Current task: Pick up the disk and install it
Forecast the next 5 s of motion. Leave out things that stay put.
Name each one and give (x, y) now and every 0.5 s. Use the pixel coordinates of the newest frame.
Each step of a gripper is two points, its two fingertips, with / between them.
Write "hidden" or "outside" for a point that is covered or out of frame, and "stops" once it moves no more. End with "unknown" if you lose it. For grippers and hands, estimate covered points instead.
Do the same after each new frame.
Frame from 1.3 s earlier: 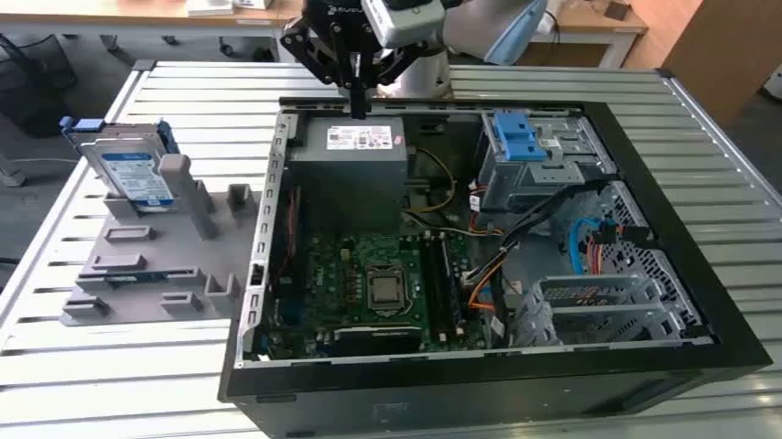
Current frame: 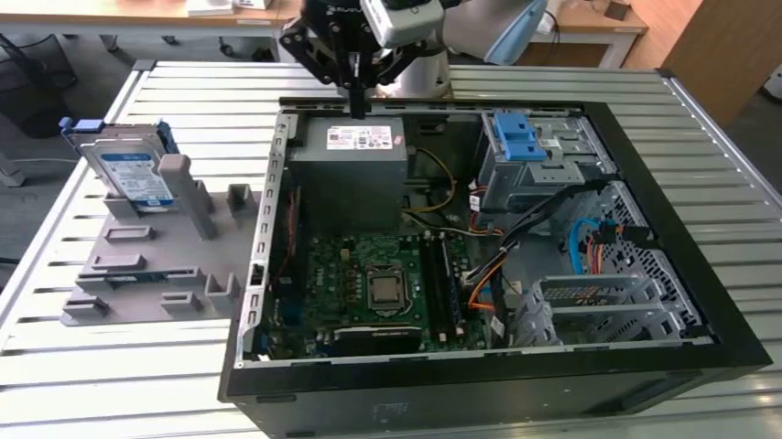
gripper: (361, 114)/(361, 114) (357, 116)/(356, 116) (344, 120)/(344, 120) (343, 120)/(343, 120) (339, 120)/(339, 120) (333, 120)/(332, 120) (329, 120)/(329, 120) (325, 120)/(325, 120) (322, 120)/(321, 120) (318, 120)/(317, 120) (314, 120)/(314, 120)

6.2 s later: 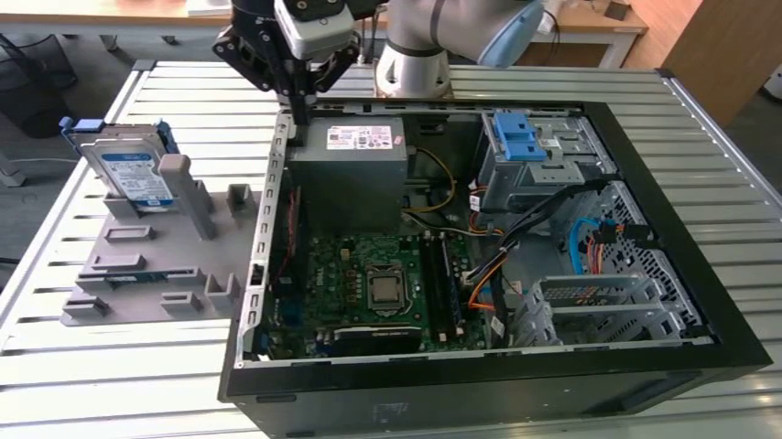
gripper: (306, 121)/(306, 121) (303, 121)/(302, 121) (300, 121)/(299, 121) (297, 121)/(296, 121) (294, 121)/(293, 121) (290, 121)/(290, 121) (288, 121)/(287, 121) (285, 121)/(284, 121) (282, 121)/(281, 121) stops

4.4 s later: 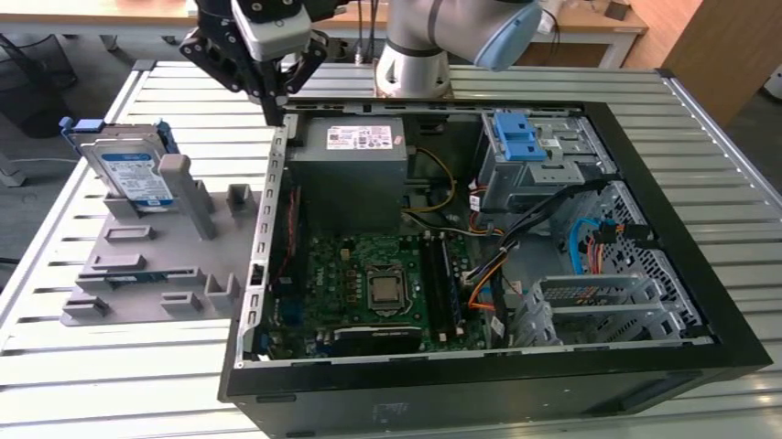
gripper: (279, 122)/(279, 121) (276, 122)/(276, 122) (273, 122)/(273, 122) (270, 122)/(270, 122) (267, 122)/(267, 122) (265, 122)/(264, 122) (261, 122)/(261, 122) (258, 122)/(258, 122) (255, 122)/(254, 122) (252, 123)/(251, 123) (249, 123)/(248, 123)

